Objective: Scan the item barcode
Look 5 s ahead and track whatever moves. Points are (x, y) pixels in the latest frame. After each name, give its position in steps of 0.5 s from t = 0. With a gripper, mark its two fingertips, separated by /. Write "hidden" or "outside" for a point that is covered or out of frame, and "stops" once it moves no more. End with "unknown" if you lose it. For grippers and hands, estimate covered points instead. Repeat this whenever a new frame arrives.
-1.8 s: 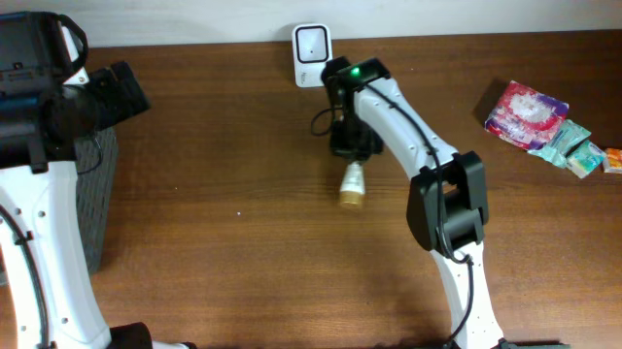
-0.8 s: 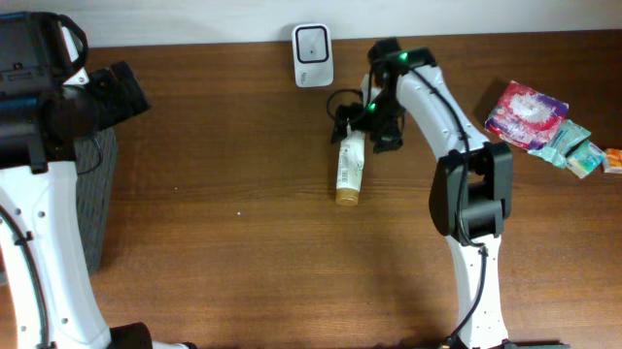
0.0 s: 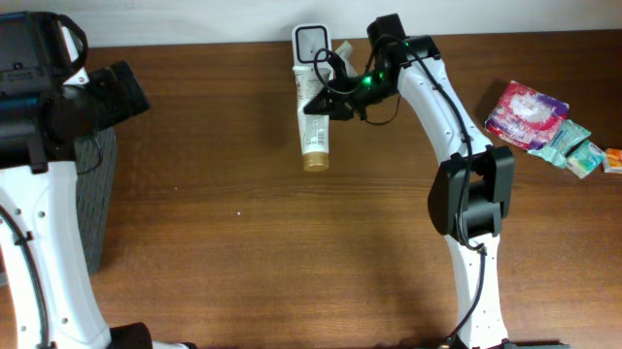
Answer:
white tube with gold cap: (312, 116) (354, 134) (397, 152) (381, 156) (365, 160) (343, 115) (319, 42) (389, 63) (519, 121) (564, 175) (582, 197)
right gripper: (305, 110)/(317, 99) (345, 127)/(362, 121) (386, 143)/(407, 143) (370, 147)/(391, 145) (354, 150)/(374, 147) (333, 111)/(350, 105) (312, 50)/(325, 40) (383, 64)/(397, 64) (520, 93)/(535, 113) (580, 106)/(596, 137) (566, 141)/(600, 163)

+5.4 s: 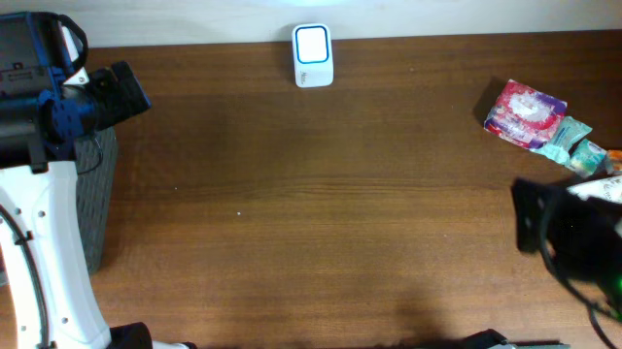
right gripper: (515, 180)/(573, 184) (493, 247)/(559, 244) (476, 252)/(548, 249) (461, 242)/(533, 236) (439, 219)/(502, 210) (435, 210)/(496, 202) (436, 205)/(497, 198) (438, 207)/(498, 205) stops

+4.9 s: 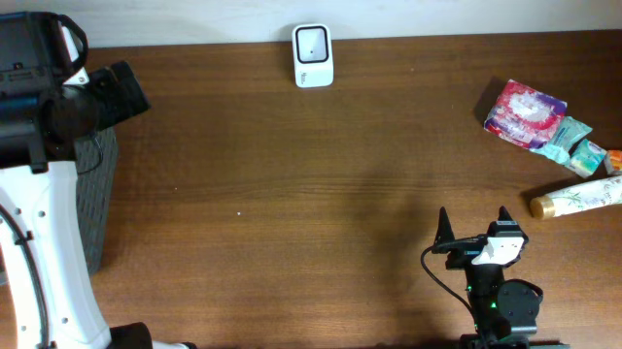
left gripper: (72, 89)/(126, 66) (91, 109)/(147, 89) (144, 176)/(204, 167) (155, 225)/(214, 218) (157, 219)/(215, 216) (151, 220)/(208, 216) stops

